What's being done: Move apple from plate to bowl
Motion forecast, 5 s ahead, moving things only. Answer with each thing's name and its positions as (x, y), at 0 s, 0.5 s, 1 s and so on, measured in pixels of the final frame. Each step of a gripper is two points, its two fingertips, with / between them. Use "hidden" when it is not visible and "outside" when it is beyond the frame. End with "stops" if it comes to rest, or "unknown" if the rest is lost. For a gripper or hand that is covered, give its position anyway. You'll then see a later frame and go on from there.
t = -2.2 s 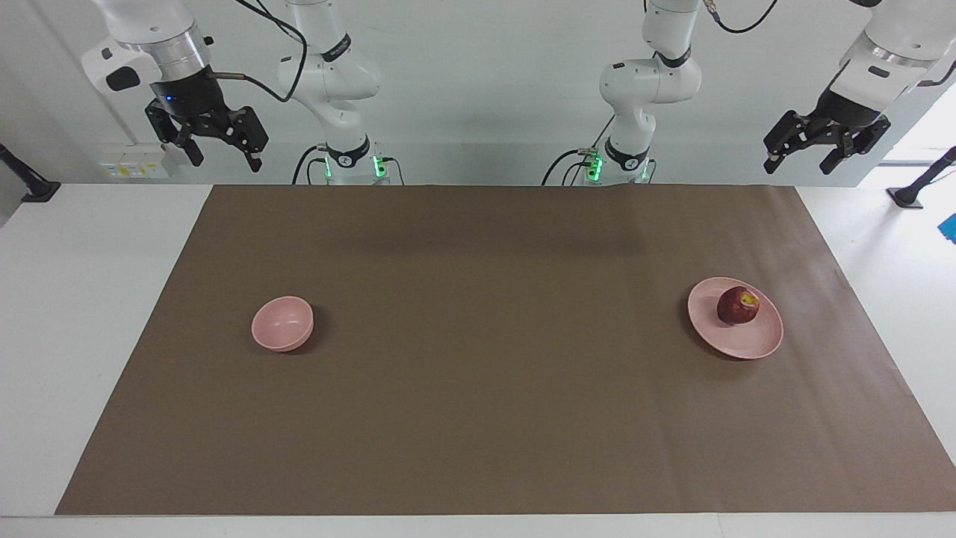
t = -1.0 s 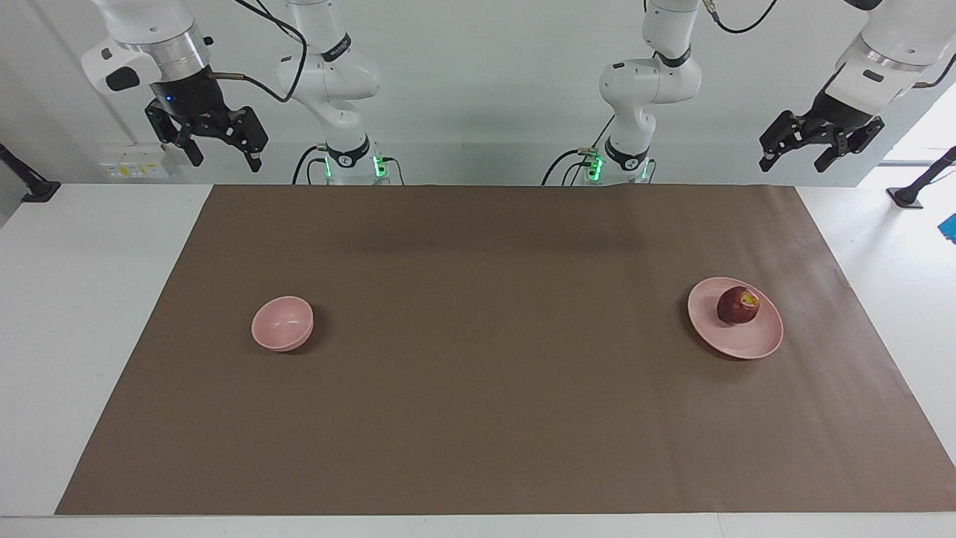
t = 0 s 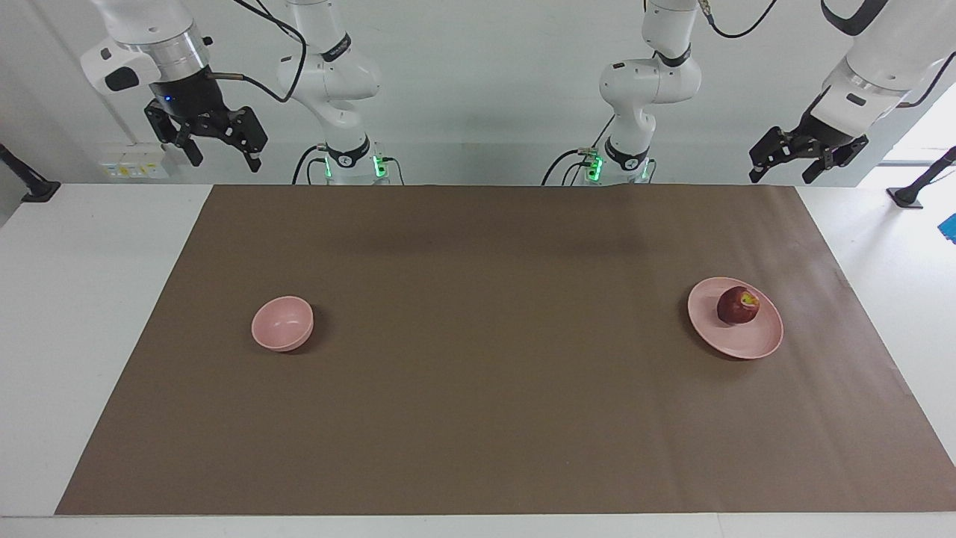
robot's left gripper: (755, 179)/(805, 179) (743, 194)/(791, 195) (726, 231)/(771, 231) (734, 258)/(776, 256) (725, 293)/(764, 290) (716, 306)/(754, 303) (711, 306)/(749, 303) (712, 310)/(750, 308) (718, 314)/(755, 313) (720, 314)/(751, 313) (717, 301)/(749, 299)

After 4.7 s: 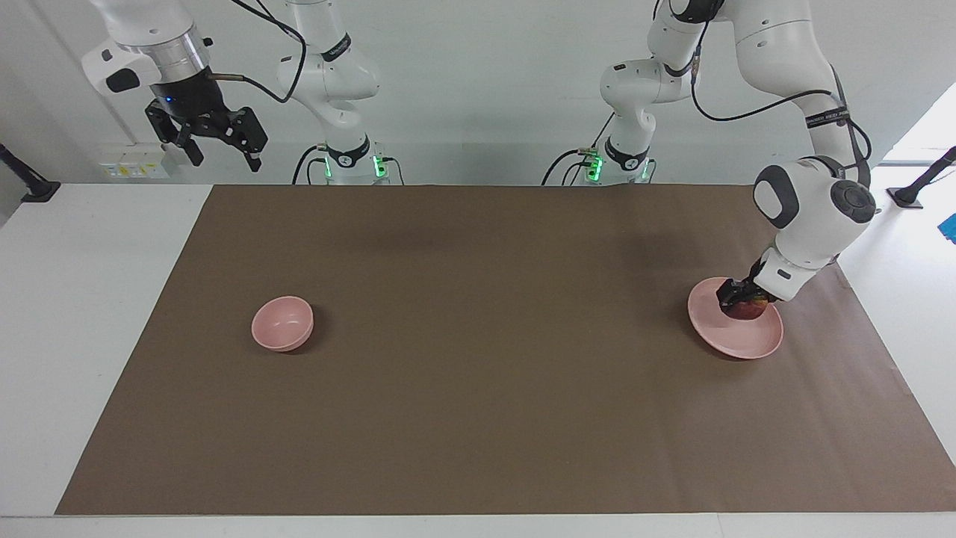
dark red apple: (745, 302) (709, 282) (671, 262) (630, 235) (579, 200) (521, 170) (474, 161) (452, 172) (438, 179) (417, 160) (401, 140)
robot's left gripper: (723, 310)/(755, 308) (696, 288)/(729, 288) (651, 268)/(683, 263) (615, 242)/(642, 234) (560, 210)/(581, 199) (510, 171)/(527, 160) (445, 165)/(455, 150) (429, 181)/(434, 160) (423, 196)/(425, 168) (394, 169)/(398, 141) (385, 153)/(390, 124)
robot's right gripper: (202, 161)/(255, 166) (205, 158)/(259, 162) (239, 190)/(286, 179) (285, 224)/(322, 202) (335, 227)/(366, 200) (382, 221)/(409, 190) (400, 207)/(421, 180) (395, 188)/(411, 161) (400, 186)/(414, 158) (409, 191)/(426, 164) (408, 185)/(426, 158)

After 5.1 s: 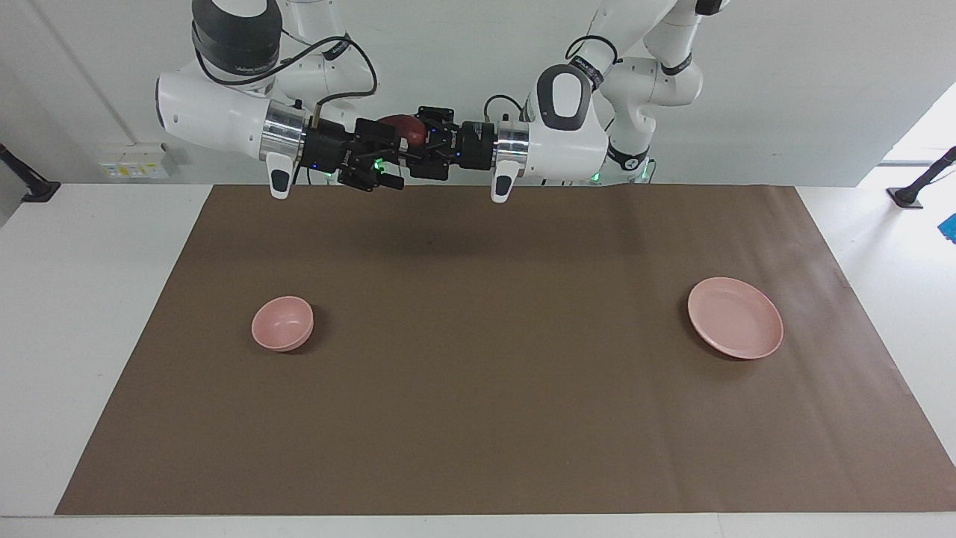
dark red apple: (400, 139) (399, 148) (399, 146) (399, 146) (396, 148) (375, 161) (309, 202) (276, 271) (271, 303) (275, 311) (278, 318)
robot's left gripper: (383, 152)/(389, 124) (385, 164)/(388, 135) (384, 162)/(386, 133) (383, 161)/(386, 132) (383, 162)/(386, 133) (388, 162)/(390, 125) (413, 190)/(416, 160) (429, 208)/(440, 187) (455, 226)/(481, 215) (524, 239)/(556, 235) (630, 246)/(673, 253)
robot's right gripper: (404, 182)/(421, 155) (398, 174)/(413, 147) (399, 168)/(415, 140) (397, 164)/(415, 136) (400, 161)/(415, 138) (375, 170)/(392, 151) (299, 206)/(328, 195) (261, 279)/(299, 273) (250, 306)/(290, 299) (257, 313)/(295, 307) (262, 321)/(300, 315)

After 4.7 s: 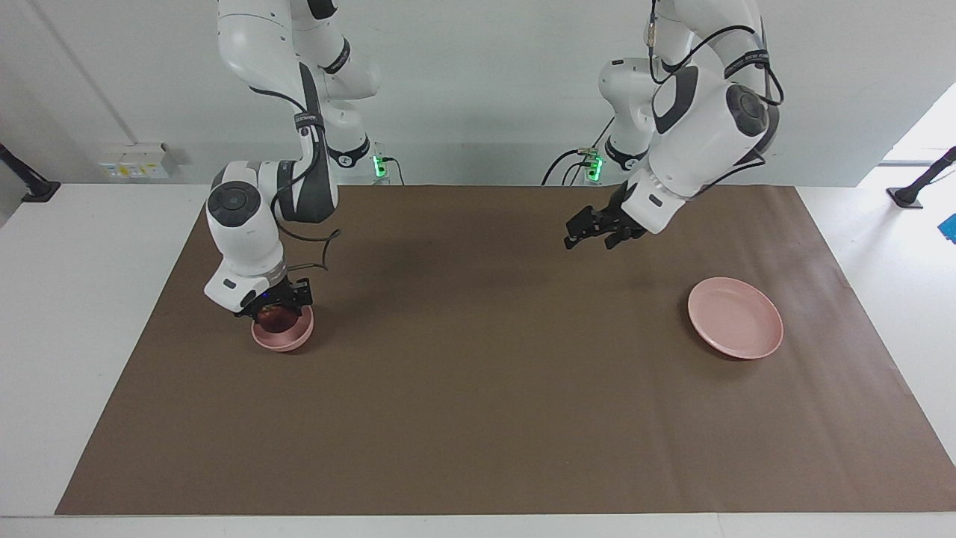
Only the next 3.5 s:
robot's left gripper: (571, 245)/(609, 246) (681, 241)/(728, 246) (727, 198)/(778, 198) (733, 198)/(783, 197) (730, 200)/(780, 201) (740, 196)/(790, 197) stops
robot's right gripper: (260, 318)/(298, 312) (263, 322)/(300, 316) (259, 322)/(304, 315) (249, 315)/(296, 309) (225, 251)/(278, 251) (204, 160)/(260, 163) (203, 157)/(258, 160) (210, 160)/(264, 161)

